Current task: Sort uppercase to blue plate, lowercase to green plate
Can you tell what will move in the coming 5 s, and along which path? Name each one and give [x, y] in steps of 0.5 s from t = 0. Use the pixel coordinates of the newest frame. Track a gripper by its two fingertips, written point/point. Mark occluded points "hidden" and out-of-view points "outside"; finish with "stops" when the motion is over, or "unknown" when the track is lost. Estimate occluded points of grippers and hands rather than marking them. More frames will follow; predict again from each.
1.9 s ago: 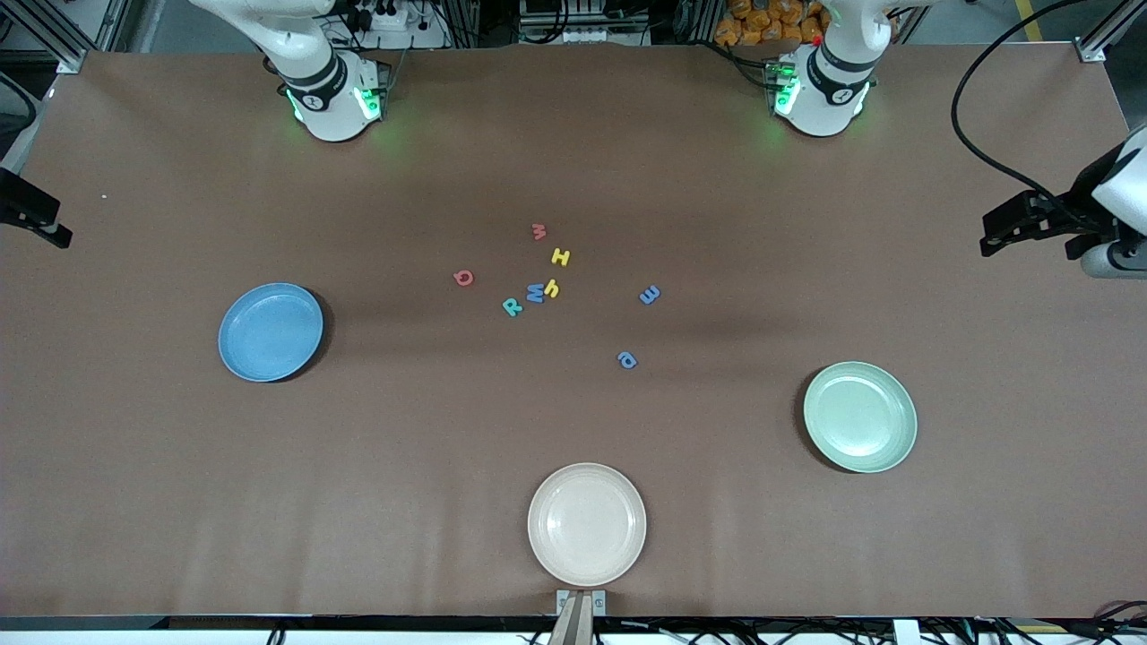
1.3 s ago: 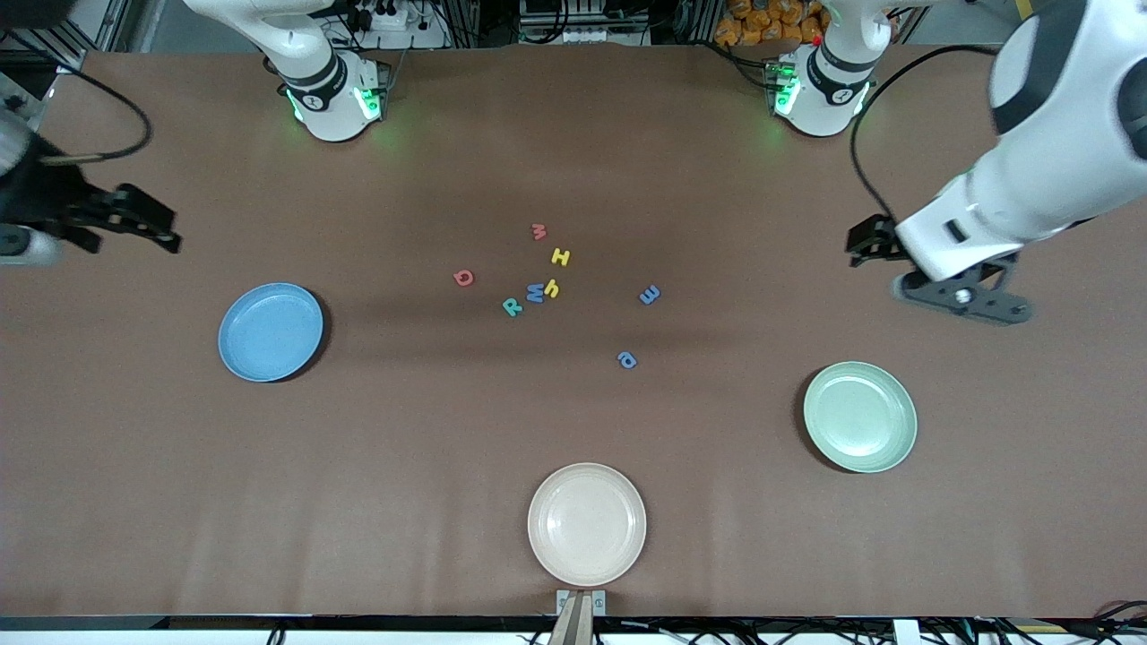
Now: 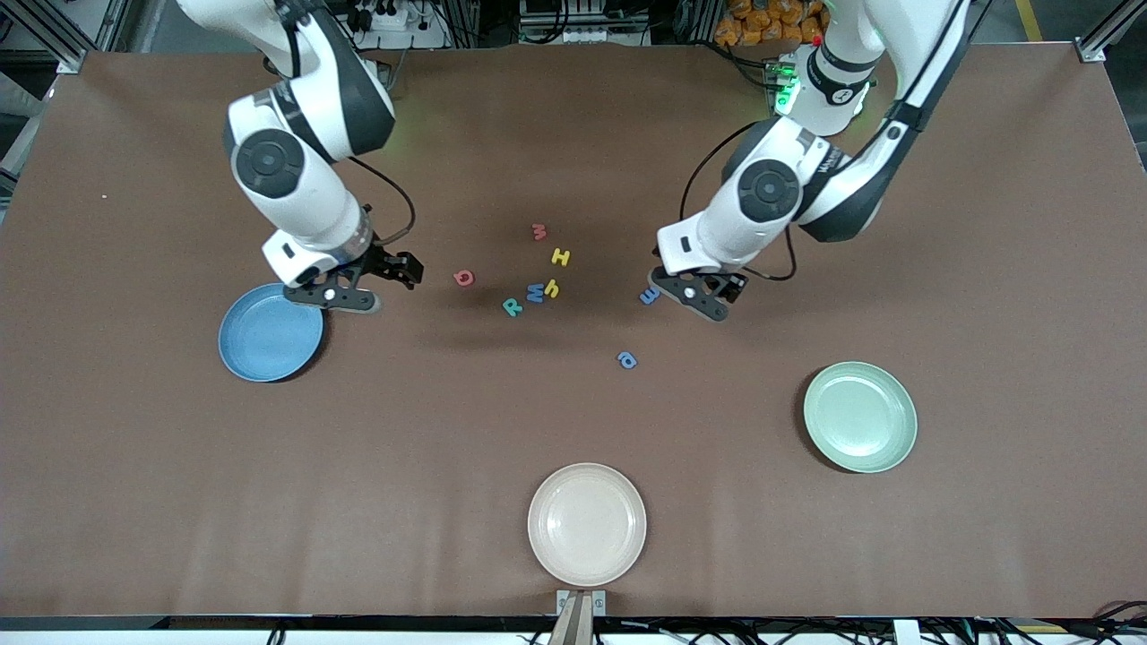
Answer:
blue letter m: [649, 294] [649, 294] hidden hidden hidden hidden [758, 364] hidden [849, 419] hidden hidden
robot's left gripper: [666, 268]/[709, 295] [641, 268]/[682, 289] [634, 276]/[670, 298] [630, 282]/[663, 302] [633, 286]/[655, 299] [655, 303]/[667, 309] [767, 367]/[783, 370] [832, 396]/[849, 398] [848, 417]/[863, 419] [818, 422]/[861, 431] [708, 392]/[755, 415]
robot's right gripper: [357, 279]/[409, 285] [405, 272]/[451, 281] [427, 274]/[471, 282] [434, 274]/[477, 282] [438, 278]/[477, 286] [441, 277]/[478, 285] [447, 275]/[481, 281] [452, 276]/[479, 281] stops

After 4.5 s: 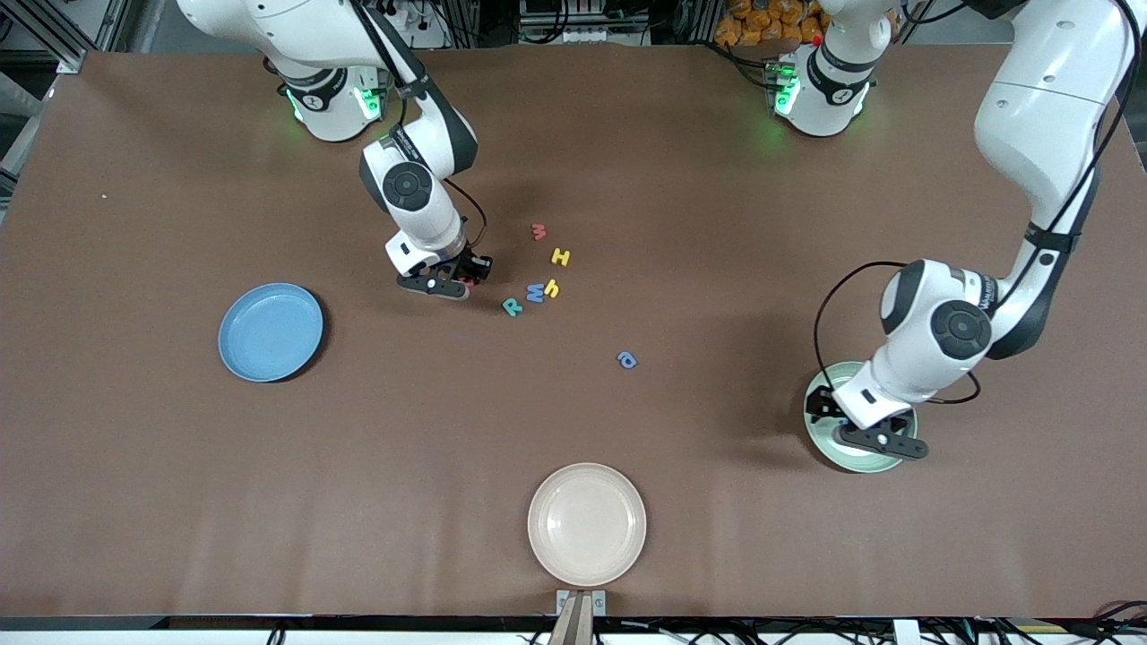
red letter Q: [464, 278] [462, 279] [454, 282] [399, 301] [323, 308] hidden hidden hidden [267, 326] stops
robot's left gripper: [814, 421]/[859, 432] [704, 391]/[751, 414] [624, 342]/[664, 372] [611, 334]/[646, 364] [608, 333]/[643, 364] [612, 334]/[645, 364] [616, 340]/[647, 370] [610, 340]/[641, 370] [612, 343]/[640, 371] [620, 355]/[633, 369] [703, 389]/[719, 401]
robot's right gripper: [456, 277]/[475, 280] [456, 277]/[475, 280] [444, 280]/[463, 283] [388, 297]/[409, 298] [306, 303]/[327, 302] [247, 314]/[269, 312] [251, 326]/[273, 324] [251, 325]/[272, 323] [248, 321]/[288, 318] [270, 304]/[314, 305] [370, 283]/[412, 289]

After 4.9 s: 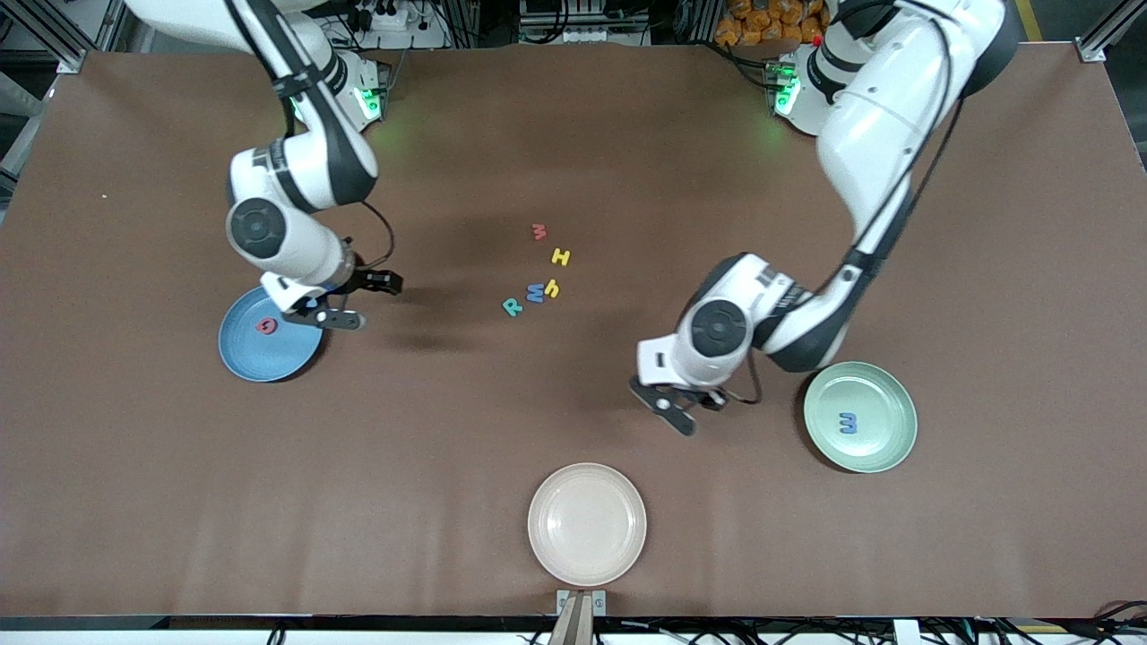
robot's left gripper: [678, 383]/[693, 396] [810, 400]/[828, 412] [852, 405]/[871, 415] [853, 410]/[891, 432] [798, 400]/[851, 425] [731, 381]/[782, 404] [685, 368]/[736, 387] [681, 368]/[731, 387] [679, 370]/[730, 389] [674, 370]/[726, 389] [660, 362]/[711, 382]
robot's right gripper: [351, 286]/[394, 290] [427, 275]/[466, 286] [480, 275]/[516, 288] [492, 286]/[526, 300] [491, 297]/[525, 310] [493, 300]/[524, 311] stops

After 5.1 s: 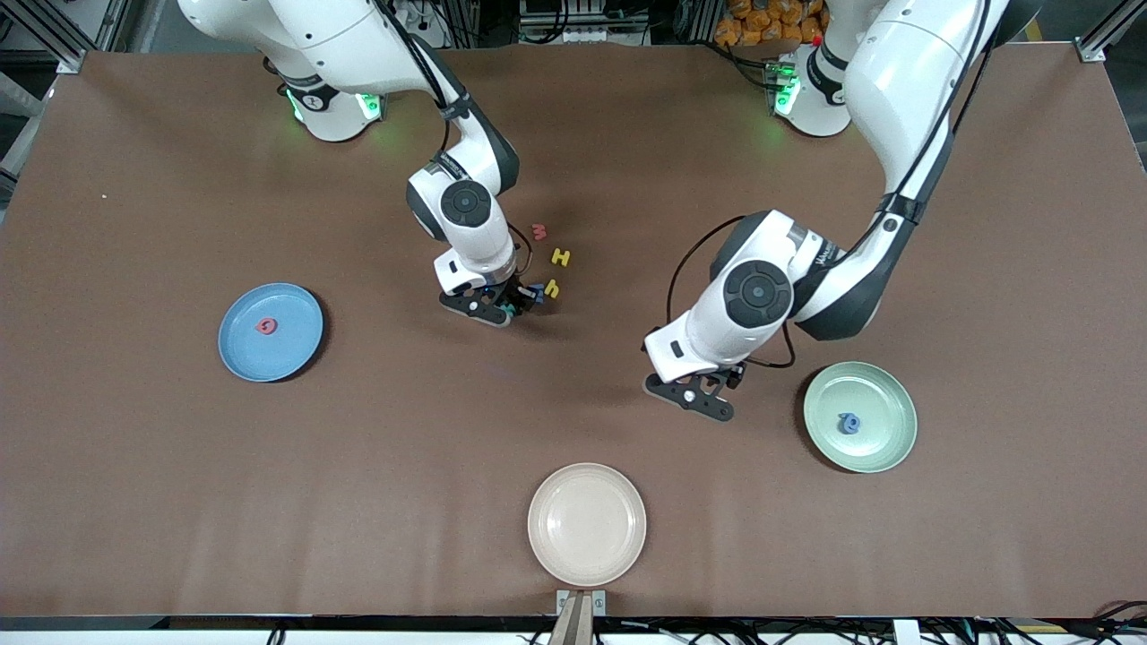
teal letter R: [513, 306] [499, 316] [468, 335] [385, 358] hidden hidden hidden [301, 324] hidden hidden hidden
robot's left gripper: [656, 359]/[706, 379] [640, 350]/[690, 369] [640, 350]/[690, 369] [599, 319]/[645, 338] [559, 295]/[598, 318] [549, 285]/[583, 308] [541, 277]/[573, 299] stops
robot's right gripper: [500, 305]/[518, 311] [495, 312]/[513, 318] [460, 332]/[480, 337] [376, 355]/[397, 356] [279, 352]/[301, 349] [276, 324]/[297, 321] [273, 323]/[302, 319] [264, 315]/[296, 313] [317, 308]/[349, 308] [372, 294]/[403, 297] [392, 287]/[424, 291]

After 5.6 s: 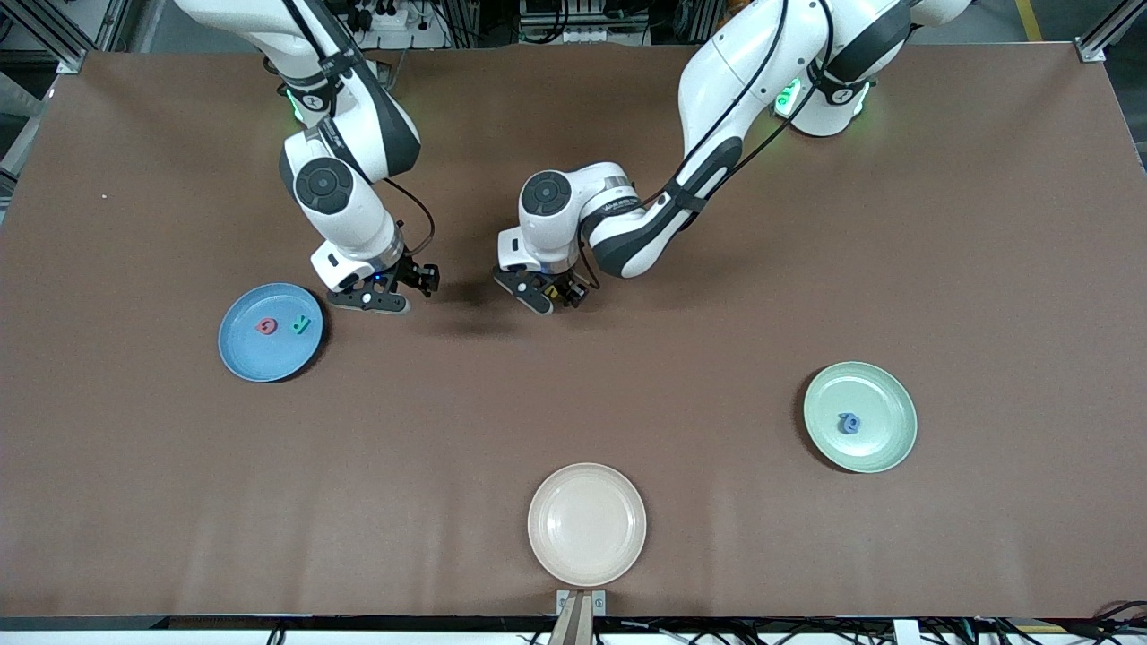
yellow lowercase letter h: [552, 288] hidden hidden hidden hidden hidden hidden hidden [832, 414] stops
robot's left gripper: [545, 285]/[567, 302] [552, 294]/[561, 301] [583, 320]/[594, 326] [699, 390]/[713, 393] [804, 414]/[819, 414] [835, 412]/[850, 411] [833, 418]/[872, 419] [871, 402]/[931, 402] [886, 386]/[950, 384] stops
robot's right gripper: [394, 290]/[426, 293] [400, 290]/[430, 296] [432, 279]/[461, 286] [470, 273]/[498, 281] [508, 281]/[537, 289] [513, 292]/[545, 300] [511, 294]/[543, 306] [508, 302]/[532, 319] [514, 298]/[537, 316] [520, 294]/[540, 312] [528, 288]/[548, 304]

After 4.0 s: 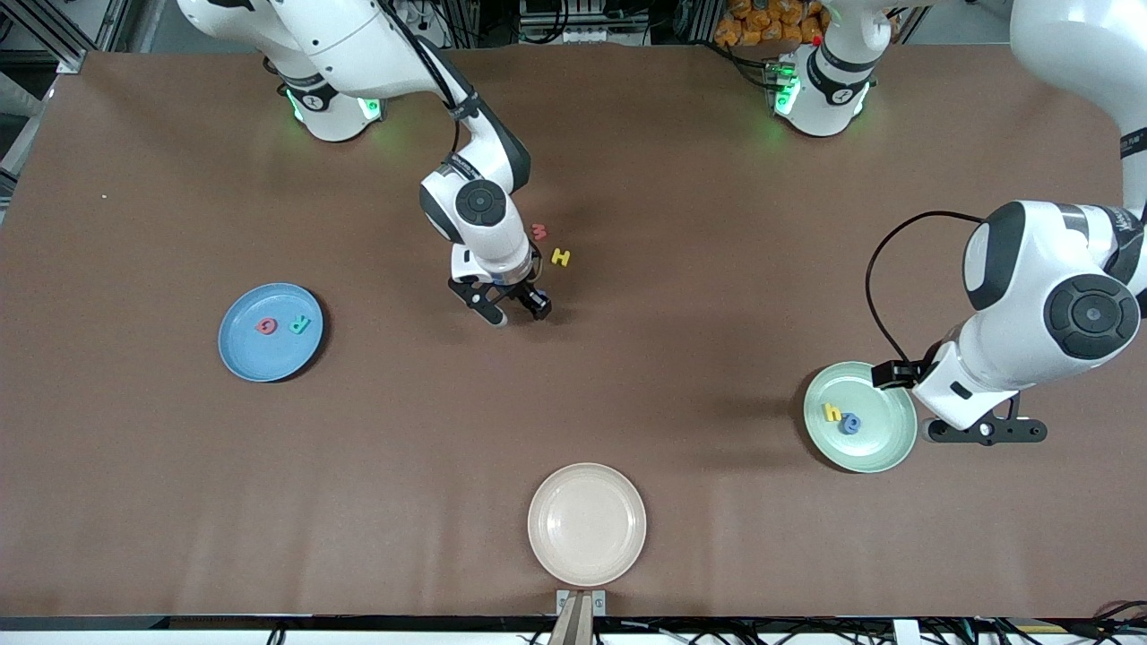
blue letter W: hidden hidden hidden [534, 297] [534, 298] [531, 299] [528, 299] [521, 303] [495, 318] [422, 340] hidden
robot's left gripper: [885, 386]/[949, 384] [888, 386]/[952, 384] [888, 384]/[952, 383] [885, 383]/[950, 382] [884, 383]/[949, 382] [884, 383]/[948, 382] [878, 382]/[941, 380] [872, 378]/[935, 378] [805, 343]/[865, 346] [687, 305]/[744, 301] [571, 285]/[622, 274]
robot's right gripper: [514, 298]/[537, 317] [519, 295]/[539, 313] [528, 288]/[548, 304] [527, 288]/[547, 301] [524, 290]/[544, 301] [523, 291]/[542, 303] [524, 293]/[539, 302] [524, 294]/[537, 301] [501, 307]/[516, 314] [420, 331]/[437, 335] [319, 342]/[337, 342]

